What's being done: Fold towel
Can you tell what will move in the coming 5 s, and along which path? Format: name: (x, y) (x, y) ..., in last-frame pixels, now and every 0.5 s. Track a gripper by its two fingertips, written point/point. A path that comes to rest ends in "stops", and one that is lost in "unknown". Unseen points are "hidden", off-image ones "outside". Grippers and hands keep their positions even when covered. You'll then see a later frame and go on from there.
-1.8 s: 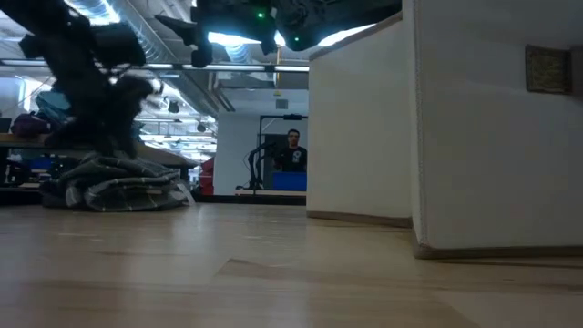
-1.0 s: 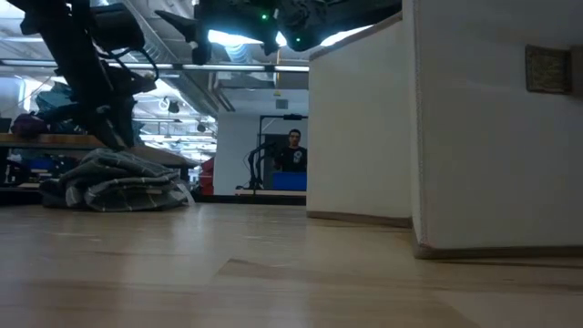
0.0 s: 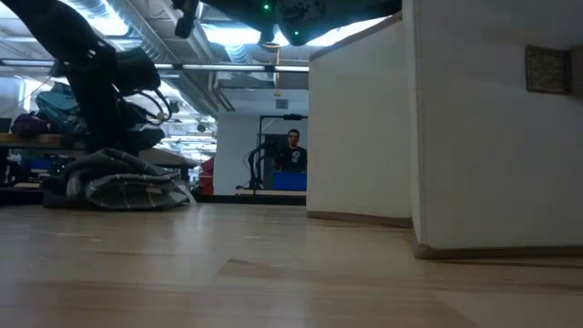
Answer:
beige fabric storage box: (474, 118) (474, 118) (474, 118) (474, 118) (474, 118) (474, 118) (467, 119) (450, 125) (418, 137) (402, 144) (404, 144)
robot's left gripper: (124, 175)/(134, 176) (147, 152)/(157, 151) (179, 99)/(186, 95) (191, 86)/(196, 80) (184, 95)/(189, 90) (178, 101)/(183, 96) stops
robot's right gripper: outside outside outside outside (350, 11)/(352, 25) (376, 53)/(372, 65) (391, 100)/(388, 100) (383, 110)/(382, 109) (373, 123)/(373, 122) (373, 127)/(373, 126) (378, 127)/(378, 126)

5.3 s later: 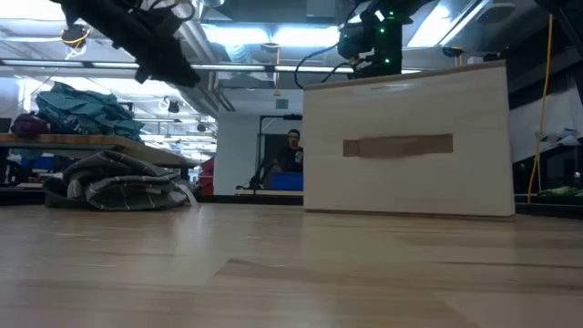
beige fabric storage box: (407, 143) (404, 144) (403, 145) (402, 146) (389, 145) (357, 143) (324, 141) (326, 140) (372, 147) (380, 148) (380, 148)
robot's left gripper: (193, 86)/(197, 82) (205, 94)/(210, 90) (210, 89)/(214, 86) (217, 96)/(222, 92) stops
robot's right gripper: (388, 127)/(388, 127) (381, 128)/(382, 127) (379, 134)/(378, 126) (358, 88)/(364, 85) (347, 110)/(355, 115) (286, 101)/(299, 109) (346, 122)/(359, 127) (393, 131)/(401, 128) (406, 139)/(414, 135) (395, 121)/(404, 121) (362, 54)/(376, 71)

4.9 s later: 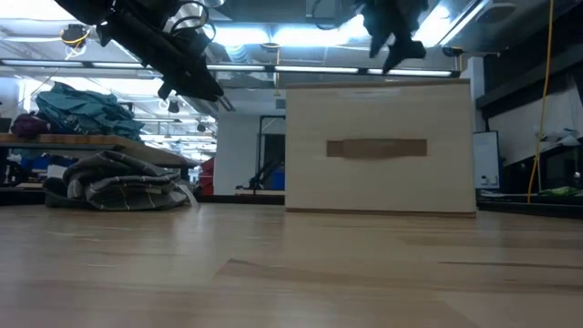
white towel with orange checks: hidden hidden hidden hidden hidden hidden hidden hidden (492, 193) (355, 191) (272, 191)
robot's left gripper: (217, 98)/(222, 94) (216, 98)/(221, 94) (216, 98)/(221, 94) (216, 98)/(221, 94) (216, 98)/(221, 94) (216, 99)/(222, 94) (216, 99)/(221, 94) (212, 105)/(217, 100) (205, 114)/(210, 110) (163, 130)/(163, 121) (146, 124)/(141, 113)
robot's right gripper: (371, 64)/(384, 79) (385, 12)/(401, 41) outside outside outside outside outside outside (447, 198)/(447, 198) (278, 198)/(279, 198) (170, 116)/(173, 120)

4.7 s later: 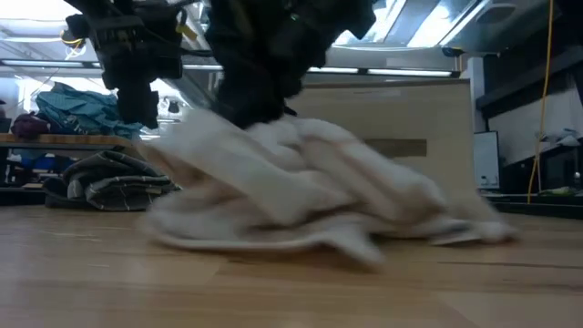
white towel with orange checks: (301, 190) (252, 193) (233, 194) stops
robot's left gripper: (154, 128)/(152, 119) (138, 121)/(131, 110) (96, 108)/(79, 94) (74, 97)/(50, 80) (82, 97)/(58, 82) (89, 101)/(66, 87) (94, 105)/(73, 92) (101, 108)/(81, 96) stops
robot's right gripper: (204, 151)/(205, 152) (168, 114)/(175, 123) (161, 105)/(186, 135) (187, 31)/(210, 61) outside/(261, 25) (280, 76)/(277, 96) (303, 161)/(292, 164) (323, 171)/(306, 168) (303, 219)/(290, 206) (267, 196)/(263, 182) (242, 183)/(242, 179)

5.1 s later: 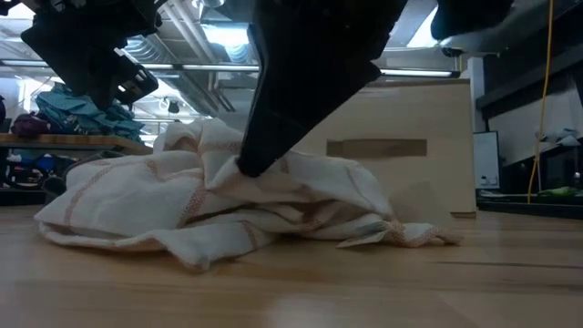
white towel with orange checks: (230, 194) (222, 182) (217, 166) (207, 153) (194, 156) (180, 162) (166, 169) (164, 167) (166, 163) (167, 159) (168, 155)
robot's left gripper: (104, 110)/(85, 98) (108, 108)/(89, 97) (131, 74)/(122, 64) (160, 8)/outside (174, 35)/(161, 1) (183, 102)/(182, 74) (100, 166)/(104, 163) (177, 81)/(179, 76) (208, 26)/(211, 15) (209, 33)/(210, 30) (166, 90)/(166, 90)
robot's right gripper: (243, 186)/(243, 185) (227, 149)/(227, 149) (253, 60)/(253, 60) (250, 27)/(250, 27) (247, 43)/(247, 43) (242, 49)/(242, 49) (256, 57)/(256, 57) (246, 44)/(246, 44) (221, 22)/(221, 22) (222, 17)/(222, 17) outside

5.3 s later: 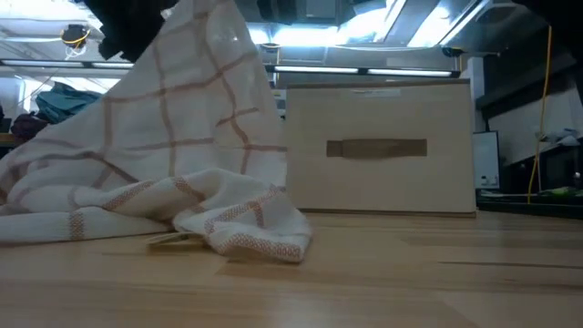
white towel with orange checks: (167, 151) (161, 150) (158, 150) (157, 150) (156, 150) (155, 149) (154, 148) (154, 146) (154, 143) (149, 141) (143, 138)
robot's left gripper: (181, 84)/(182, 83) (144, 45)/(144, 45) (164, 5)/outside (176, 78)/(192, 51) (194, 102)/(217, 83) (192, 103)/(215, 85) (194, 103)/(217, 85) (127, 121)/(156, 108) (67, 123)/(93, 122) (76, 99)/(97, 88) (154, 43)/(172, 14)
robot's right gripper: outside (207, 16)/(207, 16) outside (193, 1)/(193, 1) (194, 3)/(194, 3) outside outside outside outside outside outside

